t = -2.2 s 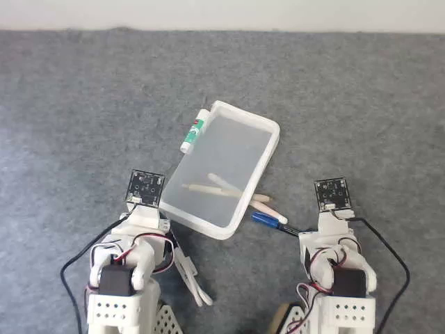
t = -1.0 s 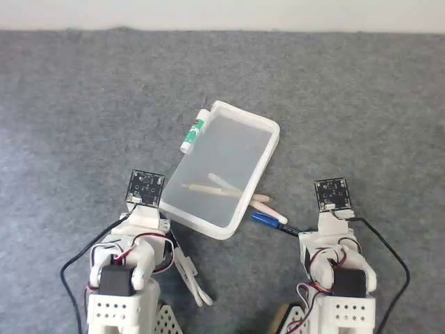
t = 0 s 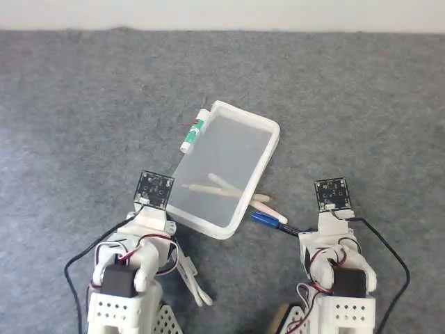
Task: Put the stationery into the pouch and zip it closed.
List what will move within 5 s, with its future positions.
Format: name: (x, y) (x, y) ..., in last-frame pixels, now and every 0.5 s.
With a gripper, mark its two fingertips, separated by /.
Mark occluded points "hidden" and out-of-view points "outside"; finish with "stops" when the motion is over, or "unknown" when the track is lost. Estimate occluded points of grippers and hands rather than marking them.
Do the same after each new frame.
left gripper: (157, 212)/(161, 212) (158, 210)/(162, 211) (139, 207)/(143, 207) (114, 204)/(118, 203) (95, 206)/(99, 205) (87, 207)/(91, 206) (69, 210)/(74, 208) (65, 210)/(70, 208) stops
right gripper: (315, 227)/(319, 226) (315, 227)/(319, 226) (324, 214)/(328, 214) (311, 207)/(316, 206) (270, 205)/(274, 202) (224, 221)/(227, 218) (173, 233)/(175, 228) (157, 245)/(165, 226) (160, 252)/(173, 227) (168, 250)/(179, 233) (172, 247)/(180, 237)

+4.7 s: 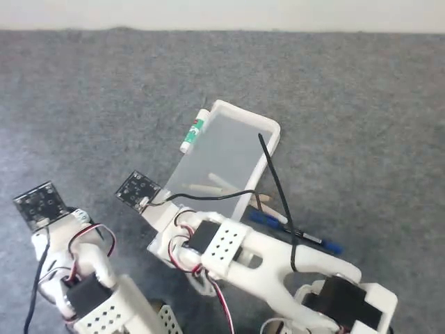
translucent white zipper pouch: (219, 168) (219, 168) (223, 163) (229, 155) (236, 147) (244, 144) (250, 146) (253, 150) (255, 154) (251, 154) (245, 153)
beige pen: (227, 193) (227, 193) (227, 193) (226, 195) (226, 198) (226, 202) stops
left gripper: (65, 210)/(70, 208) (65, 210)/(70, 208) (65, 210)/(70, 208) (80, 200)/(94, 196) (105, 183)/(136, 176) (131, 171)/(168, 168) (155, 168)/(189, 173) (173, 174)/(203, 185) (191, 180)/(217, 196) (191, 179)/(208, 191) (185, 177)/(193, 182)
right gripper: (170, 248)/(180, 235) (173, 245)/(180, 238) (179, 235)/(184, 230) (187, 220)/(192, 215) (196, 204)/(201, 199) (207, 190)/(212, 186) (215, 187)/(220, 183) (217, 198)/(223, 193) (220, 209)/(225, 203) (218, 209)/(224, 204) (216, 208)/(222, 202)

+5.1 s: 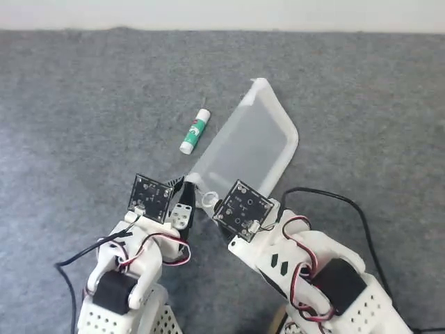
translucent white zipper pouch: (244, 152) (221, 152) (219, 153) (219, 153) (219, 153) (218, 152) (215, 149) (219, 148) (233, 152) (235, 152) (226, 155)
left gripper: (184, 176)/(190, 180) (152, 170)/(157, 175) (150, 170)/(155, 175) (150, 170)/(155, 175) (150, 170)/(155, 175) (150, 170)/(154, 175) (148, 170)/(153, 174) (155, 174)/(164, 179) (173, 184)/(193, 192) (185, 187)/(194, 191) (170, 181)/(175, 184)
right gripper: (216, 207)/(221, 201) (216, 230)/(241, 200) (205, 232)/(232, 197) (189, 236)/(209, 199) (182, 228)/(196, 197) (181, 221)/(192, 196) (185, 211)/(192, 197) (197, 205)/(203, 199) (222, 207)/(228, 201) (228, 211)/(233, 206) (226, 208)/(231, 202)

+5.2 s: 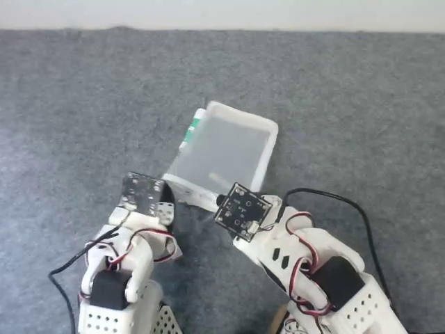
translucent white zipper pouch: (222, 157) (209, 153) (200, 148) (191, 144) (207, 145) (207, 159) (204, 159) (202, 161) (193, 153) (182, 132) (168, 126)
green and white glue stick: (193, 131) (179, 127) (169, 128) (159, 130) stops
left gripper: (161, 178)/(165, 181) (147, 175)/(152, 177) (140, 175)/(144, 177) (136, 175)/(140, 176) (138, 170)/(172, 177) (154, 169)/(185, 177) (154, 170)/(159, 175) (153, 170)/(158, 175) (140, 159)/(145, 163) (122, 135)/(128, 139) (106, 127)/(112, 130)
right gripper: (224, 205)/(229, 200) (225, 202)/(229, 196) (241, 189)/(245, 184) (250, 180)/(254, 175) (250, 180)/(255, 175) (245, 207)/(253, 197) (245, 208)/(253, 198) (257, 183)/(293, 155) (274, 152)/(313, 137) (277, 145)/(316, 133) (273, 148)/(311, 136)

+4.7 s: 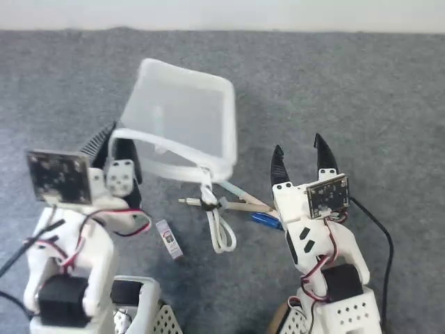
translucent white zipper pouch: (178, 121) (162, 129) (146, 138) (125, 137) (118, 137) (115, 138) (113, 138) (112, 138) (112, 138) (112, 138) (126, 141)
pastel blue and pink pen: (248, 198) (248, 198) (248, 198) (248, 198) (248, 198) (248, 198) (248, 198) (248, 198) (248, 198) (247, 201) (258, 198)
blue and black marker: (299, 233) (299, 233) (299, 233) hidden hidden hidden (299, 233) hidden hidden (294, 244) (294, 244)
left gripper: (115, 122)/(121, 126) (101, 130)/(107, 133) (86, 138)/(93, 139) (64, 145)/(70, 145) (56, 147)/(63, 147) (53, 148)/(60, 148) (50, 149)/(56, 149) (49, 149)/(56, 149) (49, 149)/(56, 149) (49, 149)/(56, 149) (66, 146)/(72, 146)
right gripper: (278, 145)/(317, 133) (269, 149)/(307, 138) (260, 154)/(297, 144) (243, 168)/(276, 153) (234, 178)/(264, 160) (227, 186)/(256, 167) (220, 194)/(247, 174) (219, 196)/(242, 177) (220, 197)/(237, 179) (222, 194)/(232, 183) (237, 185)/(245, 178)

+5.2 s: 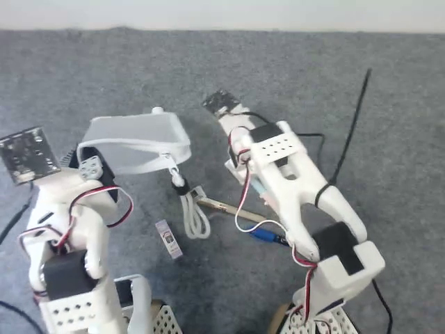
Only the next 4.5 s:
translucent white zipper pouch: (135, 143) (142, 143) (146, 143) (136, 144) (126, 145) (136, 143) (146, 141) (152, 140) stops
pastel blue and pink pen: (266, 196) (273, 197) (278, 199) (267, 195) (257, 191) (253, 186) (248, 181) (235, 173) (208, 163) (187, 154)
left gripper: (77, 143)/(83, 144) (85, 142)/(91, 143) (90, 141)/(96, 142) (80, 144)/(86, 144) (69, 147)/(75, 147) (80, 145)/(86, 145) (91, 142)/(97, 143) (97, 141)/(104, 142) stops
right gripper: (246, 180)/(254, 174) (254, 175)/(261, 170) (258, 166)/(265, 162) (251, 157)/(259, 153) (246, 154)/(255, 152) (242, 148)/(252, 146) (238, 143)/(249, 140) (226, 138)/(240, 134) (204, 134)/(221, 127) (186, 131)/(206, 122)

